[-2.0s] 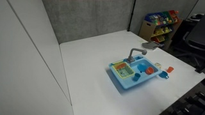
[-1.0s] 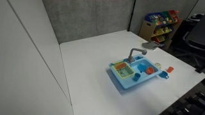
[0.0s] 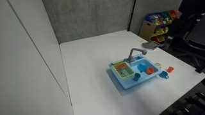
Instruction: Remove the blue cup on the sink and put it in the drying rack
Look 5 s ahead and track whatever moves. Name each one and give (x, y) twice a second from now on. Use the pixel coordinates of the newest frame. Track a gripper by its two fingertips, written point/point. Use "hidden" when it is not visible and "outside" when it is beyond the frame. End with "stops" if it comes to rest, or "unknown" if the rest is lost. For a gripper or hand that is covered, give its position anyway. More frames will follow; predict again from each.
gripper: (181, 37)/(170, 43) (179, 40)/(168, 46) (167, 42)/(157, 48) (157, 49)/(149, 54) (154, 58)/(146, 64) (154, 65)/(145, 71) (153, 66)/(145, 72) (149, 68)/(140, 73) (143, 70)/(135, 75) (141, 71)/(133, 76) (139, 73)/(132, 78)

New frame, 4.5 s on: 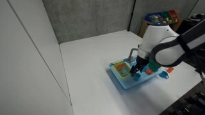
blue cup: (137, 77) (137, 77) (136, 77) (135, 74) (131, 69) (128, 67) (126, 68) (126, 70) (126, 72) stops
gripper: (140, 71)/(133, 76) (139, 73)/(132, 78) (137, 76)/(134, 78) (136, 74)/(132, 76) (132, 67)/(129, 69) (129, 65)/(125, 67) (127, 66)/(124, 68) (127, 69)/(124, 70) (127, 70)/(124, 72) stops

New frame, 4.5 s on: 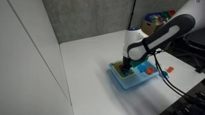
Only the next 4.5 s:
gripper: (128, 71)/(124, 73) (128, 72)/(124, 74) (130, 69)/(122, 74) (130, 68)/(123, 73) (137, 68)/(129, 73) (146, 64)/(137, 69) (158, 55)/(147, 58) (169, 48)/(157, 50) (184, 42)/(171, 45) (193, 39)/(181, 42)

